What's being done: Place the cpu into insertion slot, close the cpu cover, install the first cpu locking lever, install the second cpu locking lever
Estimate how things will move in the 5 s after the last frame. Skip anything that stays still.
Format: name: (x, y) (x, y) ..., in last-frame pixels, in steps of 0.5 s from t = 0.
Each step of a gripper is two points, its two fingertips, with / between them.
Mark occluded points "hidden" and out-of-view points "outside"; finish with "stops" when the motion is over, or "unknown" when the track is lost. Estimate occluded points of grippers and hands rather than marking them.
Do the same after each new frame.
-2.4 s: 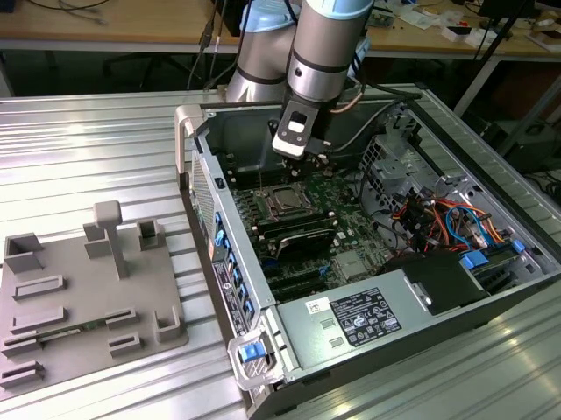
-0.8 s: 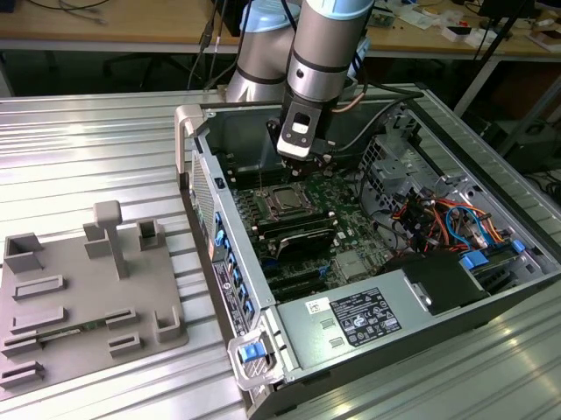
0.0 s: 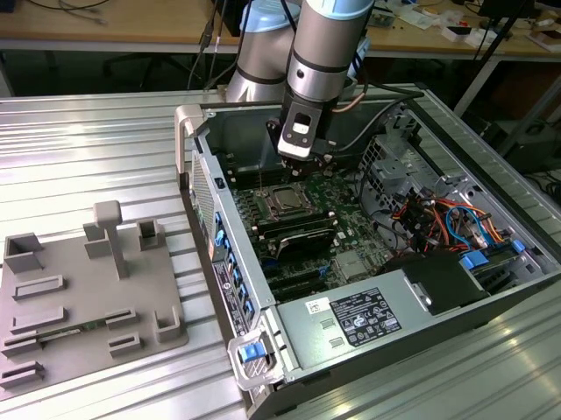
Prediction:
gripper: (292, 176)/(292, 176) (292, 176)/(292, 176) (292, 176)/(292, 176) (292, 176)/(292, 175) (292, 175)/(292, 175) (288, 176)/(288, 176) (282, 177)/(281, 177) (276, 178)/(276, 178) stops

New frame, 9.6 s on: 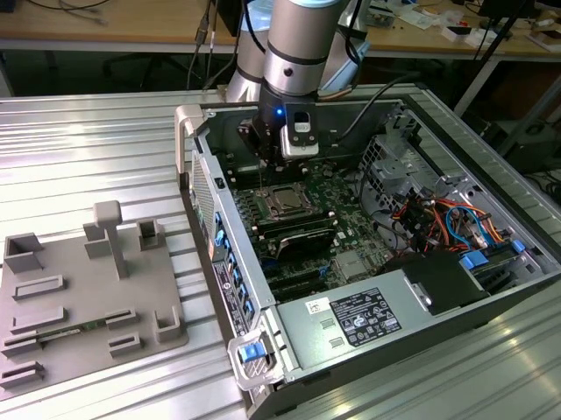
gripper: (273, 173)/(273, 173) (269, 174)/(269, 174) (264, 174)/(264, 174) (263, 173)/(263, 173) (262, 173)/(262, 173) (261, 173)/(261, 173) (260, 172)/(260, 172) (259, 170)/(259, 170) (257, 169)/(257, 169) (258, 168)/(257, 168) (262, 168)/(262, 168)

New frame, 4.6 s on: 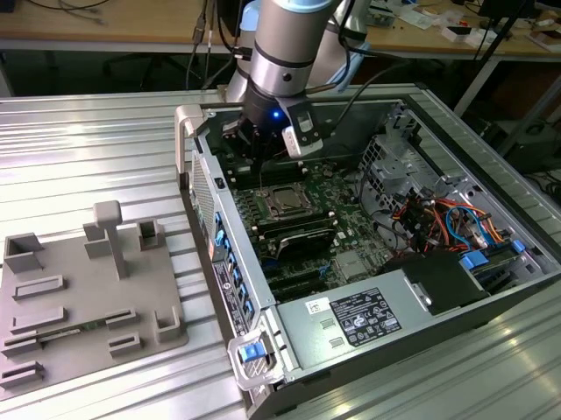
thin metal CPU locking lever: (260, 177) (264, 176) (270, 176) (277, 178) stops
gripper: (258, 168)/(258, 168) (264, 167)/(264, 167) (269, 167)/(268, 167) stops

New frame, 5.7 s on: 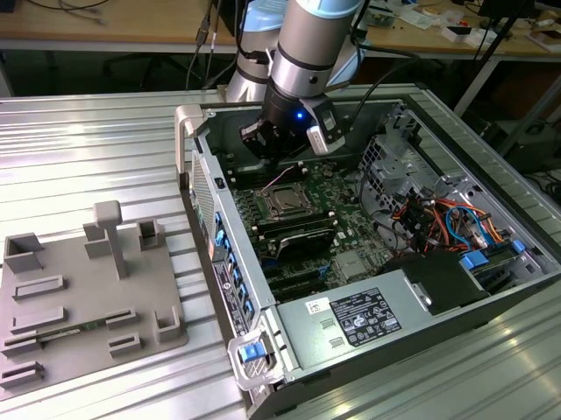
gripper: (273, 167)/(272, 167) (273, 167)/(273, 167) (273, 167)/(273, 167) (273, 167)/(273, 167) (277, 168)/(277, 168) (282, 167)/(282, 167) (284, 168)/(284, 168) stops

